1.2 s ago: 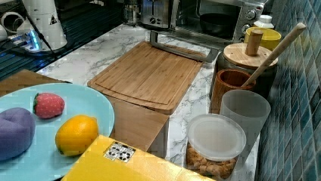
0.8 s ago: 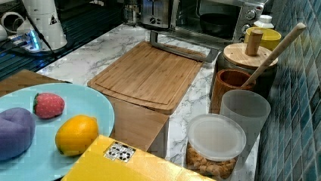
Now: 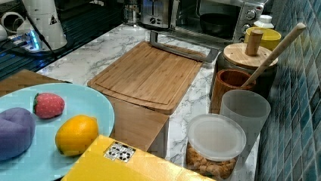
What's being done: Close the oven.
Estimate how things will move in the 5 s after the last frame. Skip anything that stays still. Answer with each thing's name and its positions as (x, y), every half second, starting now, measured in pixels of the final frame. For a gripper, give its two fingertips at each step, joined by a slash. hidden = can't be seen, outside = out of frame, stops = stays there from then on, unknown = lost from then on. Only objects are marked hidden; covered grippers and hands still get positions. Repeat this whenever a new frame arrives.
toaster oven glass door: (191, 43) (191, 43) (191, 43) (191, 43) (191, 43) (191, 43) (191, 43) (192, 40) (194, 34) (196, 29) (199, 24)
black robot gripper: outside (177, 22)/(171, 19) (180, 32)/(173, 30) (179, 39)/(173, 36) (179, 45)/(174, 42) (179, 50)/(174, 47) (181, 50)/(177, 47) (184, 44)/(180, 41) (188, 34)/(183, 32) (191, 24)/(187, 22) (193, 18)/(189, 16)

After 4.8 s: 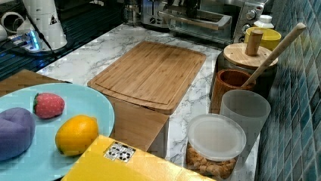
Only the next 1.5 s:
toaster oven glass door: (198, 26) (201, 22) (204, 19) (206, 18)

